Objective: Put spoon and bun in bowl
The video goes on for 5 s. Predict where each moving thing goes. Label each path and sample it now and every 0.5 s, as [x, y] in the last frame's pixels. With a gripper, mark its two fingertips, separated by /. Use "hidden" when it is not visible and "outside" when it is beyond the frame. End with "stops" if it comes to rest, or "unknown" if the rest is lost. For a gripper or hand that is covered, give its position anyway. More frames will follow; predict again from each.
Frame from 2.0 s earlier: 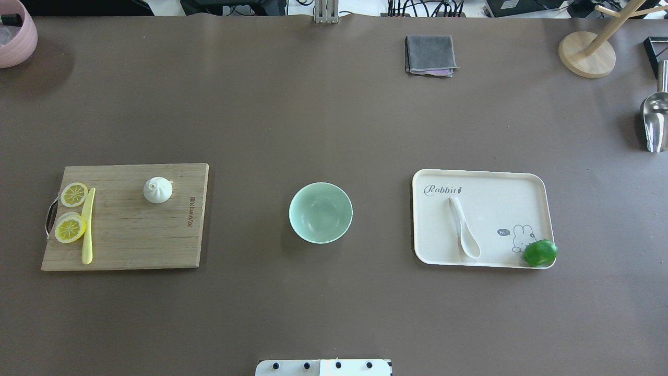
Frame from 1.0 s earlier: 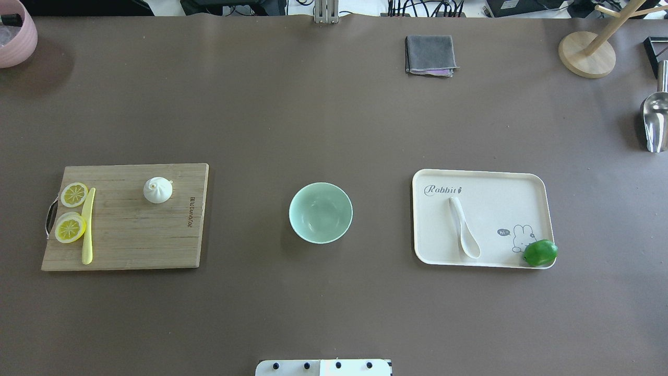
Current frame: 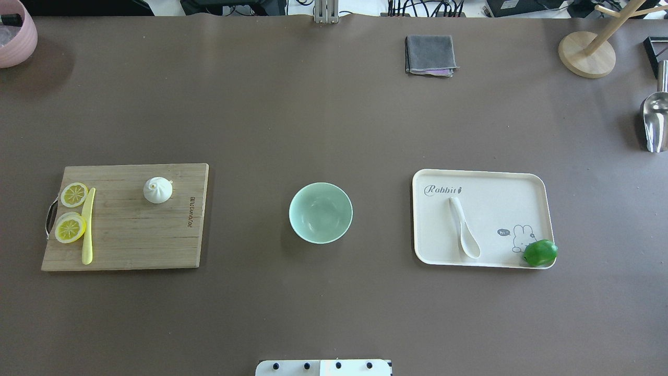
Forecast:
white ceramic spoon: [466, 229] [466, 229] [466, 229] [466, 229] [467, 229] [467, 229] [462, 226] [453, 223] [427, 216] hidden hidden
robot's right gripper: outside [592, 131]/[632, 126] [506, 167]/[545, 162] [464, 198]/[499, 193] [458, 219]/[482, 213] [459, 225]/[475, 221] [455, 223]/[463, 221] [446, 218]/[449, 217] [387, 203]/[390, 204] [335, 188]/[338, 190] [322, 181]/[324, 183]

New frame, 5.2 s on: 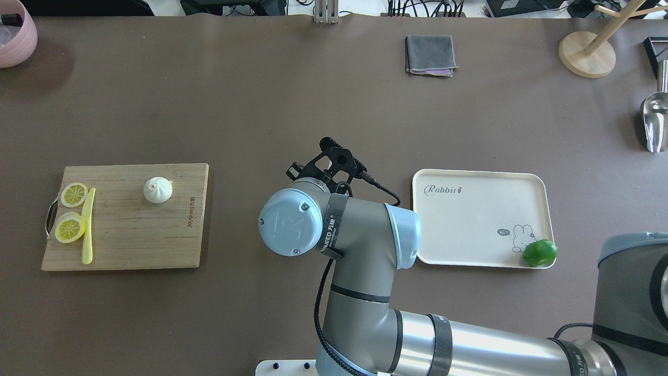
white steamed bun: [158, 189] [158, 189] [158, 189] [158, 189] [158, 189] [158, 189] [159, 189] [158, 189] [205, 194] [258, 199] [300, 208]
robot's left gripper: outside outside outside [35, 120]/[70, 132] [96, 146]/[132, 158] [133, 170]/[167, 183] [141, 180]/[168, 190] [152, 185]/[164, 189] [176, 177]/[180, 178] [244, 184]/[247, 184] [303, 206]/[306, 207]
robot's right gripper: [322, 181]/[324, 183] [316, 178]/[334, 192] [314, 163]/[350, 186] [398, 129]/[444, 141] [502, 100]/[550, 98] [574, 103]/[619, 93] [587, 104]/[632, 93] [587, 104]/[632, 94] [589, 105]/[634, 95] [604, 108]/[649, 97] [633, 108]/outside

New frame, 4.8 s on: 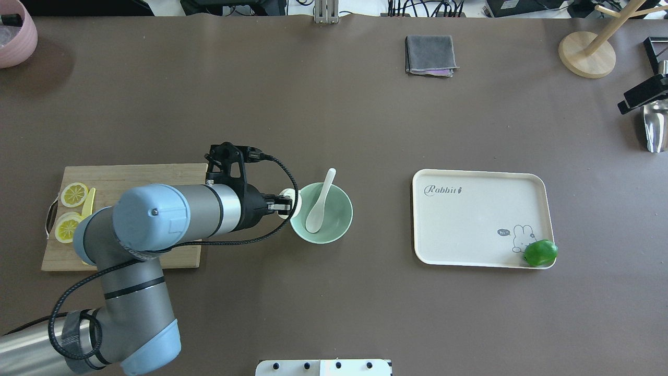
white steamed bun: [288, 203] [314, 213] [332, 219] stops
robot's left gripper: [283, 200]/[286, 200] [310, 211]/[313, 211] [293, 211]/[323, 214] [218, 172]/[256, 185] [63, 107]/[98, 128] outside outside outside stops
robot's right gripper: [622, 108]/[666, 96] [637, 107]/outside [664, 111]/outside outside outside outside outside outside outside outside outside

